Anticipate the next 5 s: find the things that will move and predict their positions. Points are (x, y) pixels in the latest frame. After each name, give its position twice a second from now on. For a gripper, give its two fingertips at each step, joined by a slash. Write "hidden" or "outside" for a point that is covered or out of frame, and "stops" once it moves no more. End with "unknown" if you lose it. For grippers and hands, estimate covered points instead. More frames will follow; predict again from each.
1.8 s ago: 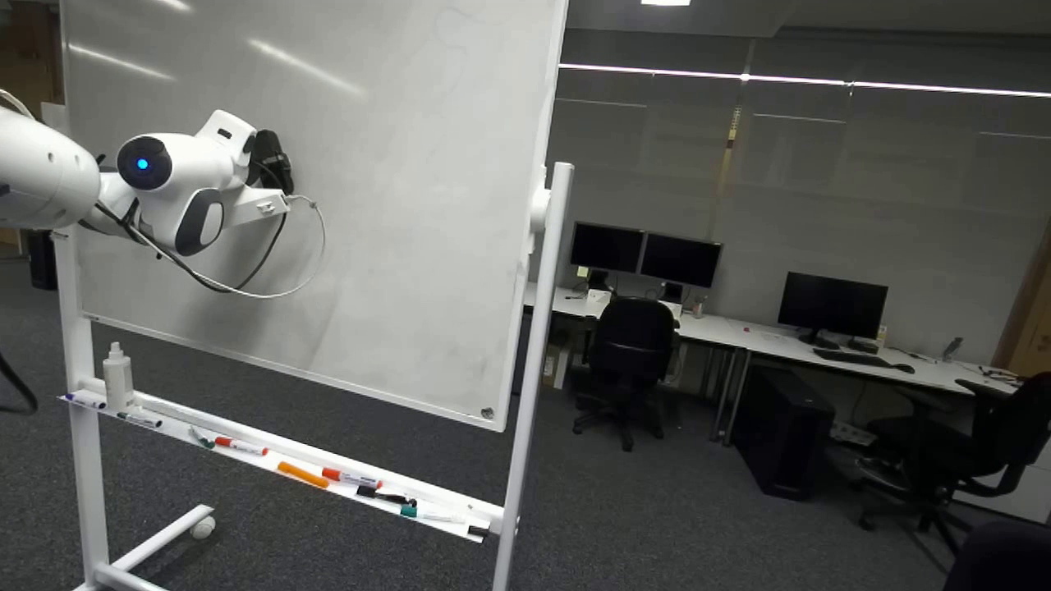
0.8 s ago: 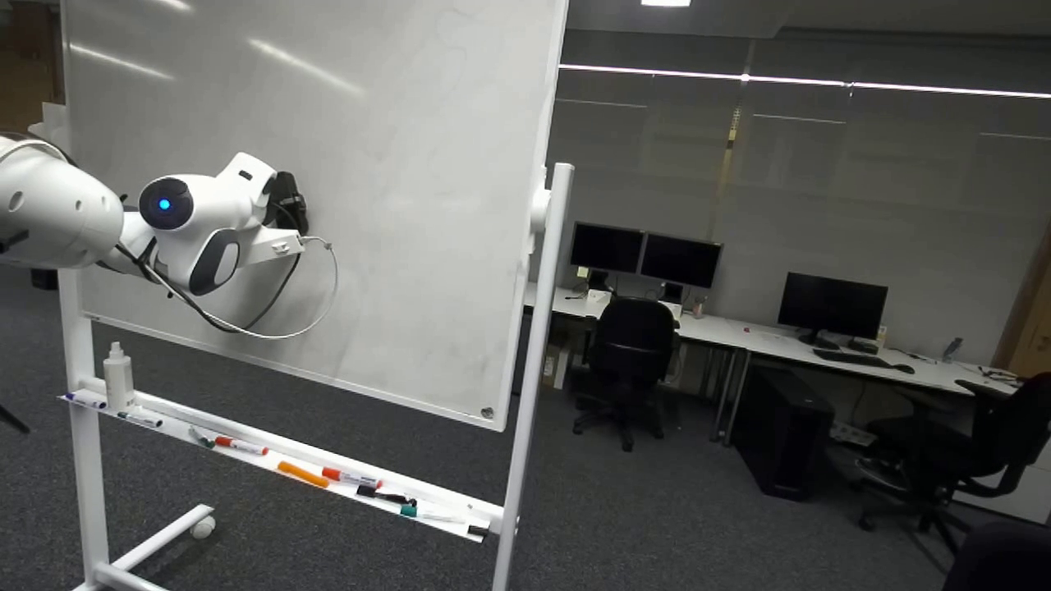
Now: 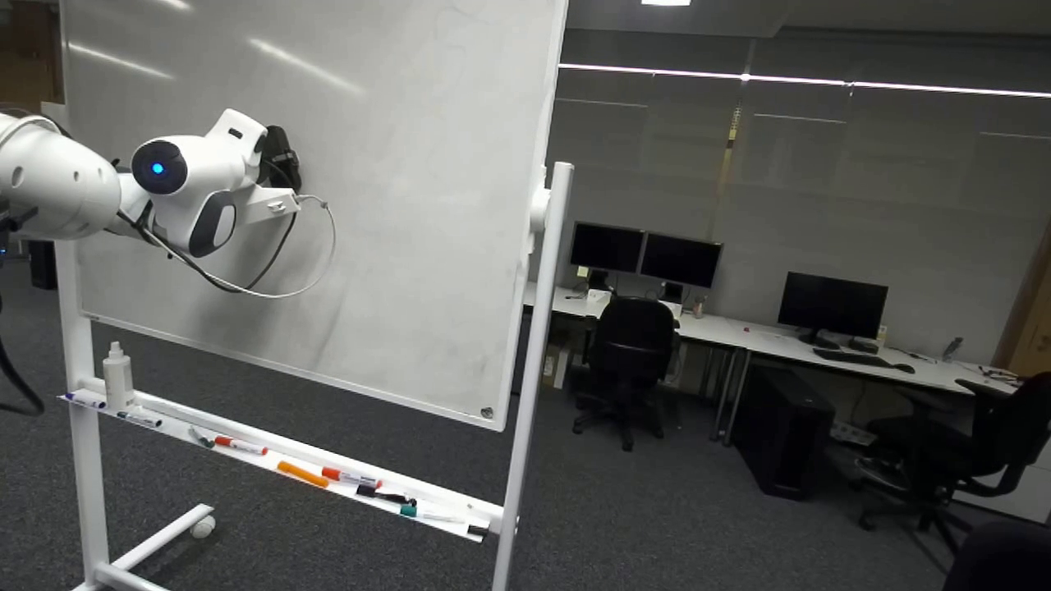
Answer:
black whiteboard eraser: (282, 159) (253, 148) (234, 152) (220, 202) (241, 200) (261, 200) (266, 219) (280, 227) (300, 235) (299, 234) (283, 222)
gripper: (295, 161)/(273, 167) (266, 150)/(243, 155) (247, 154)/(224, 161) (236, 202)/(213, 211) (274, 186)/(256, 198) (278, 197)/(262, 211) (284, 221)/(266, 233) (296, 225)/(279, 237) (318, 235)/(300, 247) (318, 237)/(300, 249) (298, 222)/(281, 235)

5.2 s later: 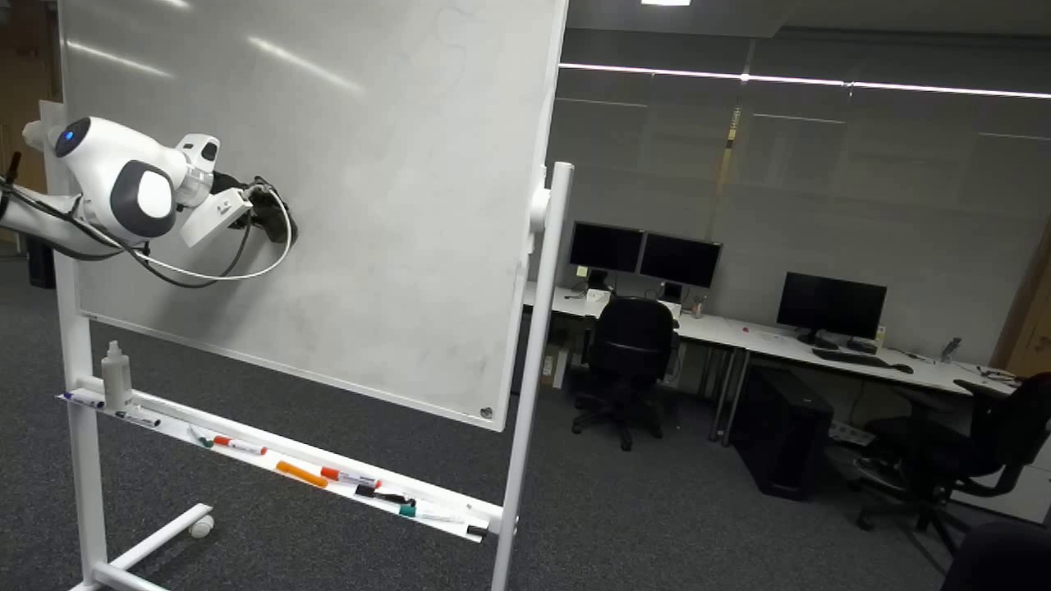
black whiteboard eraser: (274, 212) (269, 195) (264, 183) (251, 207) (146, 254) (163, 300) (196, 342) (200, 345) (246, 363) (292, 402) (311, 437)
gripper: (289, 210)/(272, 224) (273, 175)/(258, 190) (280, 178)/(266, 193) (263, 206)/(246, 219) (159, 246)/(132, 255) (167, 298)/(132, 301) (230, 348)/(198, 346) (226, 346)/(194, 345) (268, 366)/(242, 363) (307, 418)/(289, 409) (323, 452)/(316, 437)

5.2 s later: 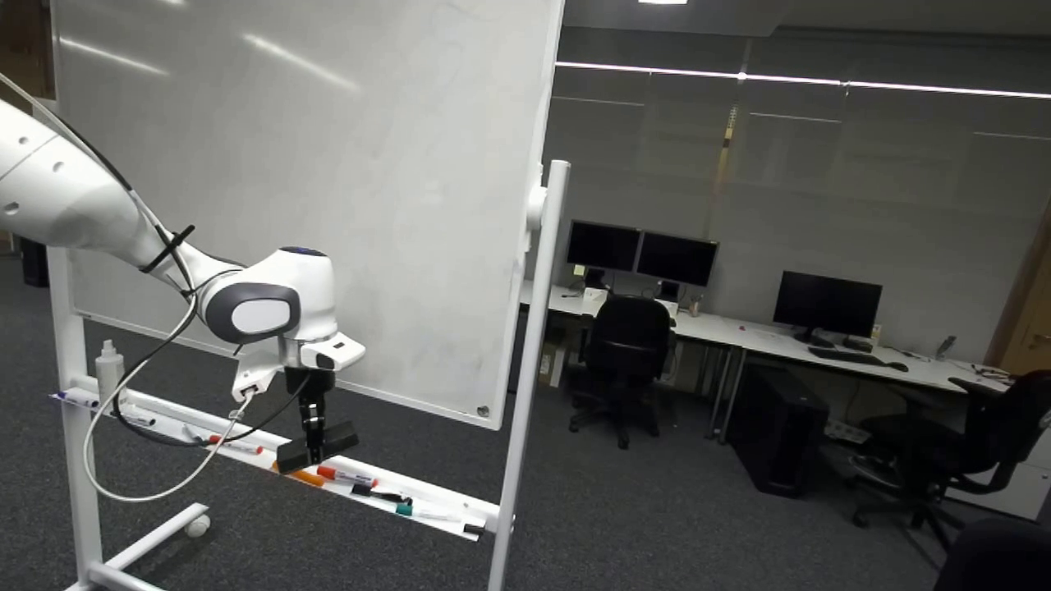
black whiteboard eraser: (317, 448) (297, 451) (287, 443) (303, 441) (319, 438) (329, 447) (336, 460) (340, 463) (339, 470) stops
gripper: (323, 463)/(321, 447) (294, 466)/(304, 449) (284, 459)/(297, 442) (304, 453)/(319, 434) (315, 454)/(330, 434) (325, 464)/(337, 442) (333, 477)/(346, 455) (337, 478)/(350, 456) (335, 488)/(347, 466) stops

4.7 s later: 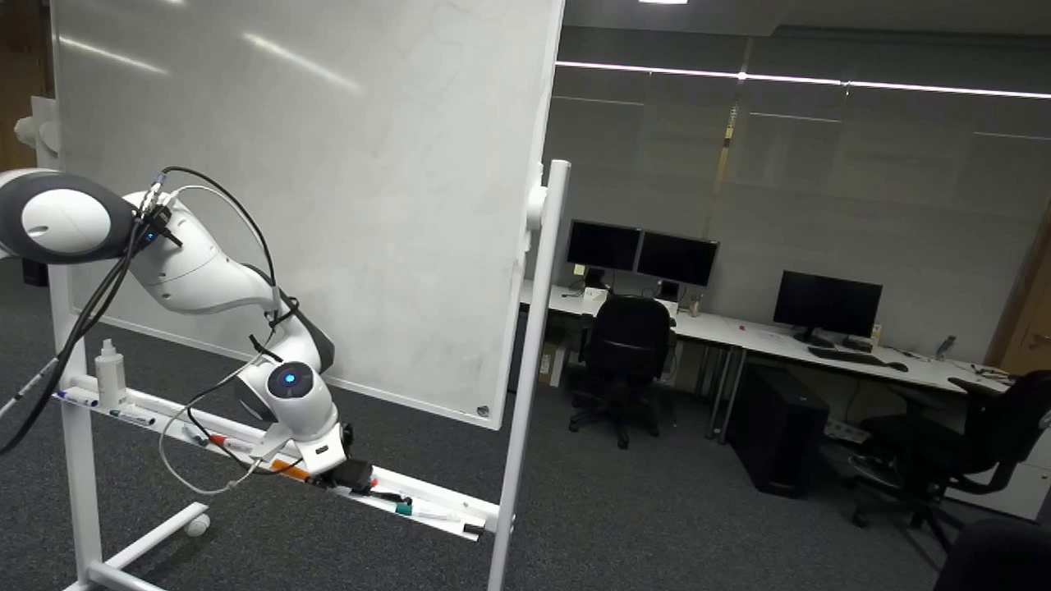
gripper: (340, 486)/(352, 465) (338, 487)/(351, 465) (337, 488)/(353, 460) (334, 491)/(354, 454) (327, 482)/(339, 445) (306, 474)/(302, 440) (268, 465)/(244, 442) (205, 412)/(162, 396) (185, 347)/(134, 340) (189, 265)/(140, 265) (184, 159)/(139, 158)

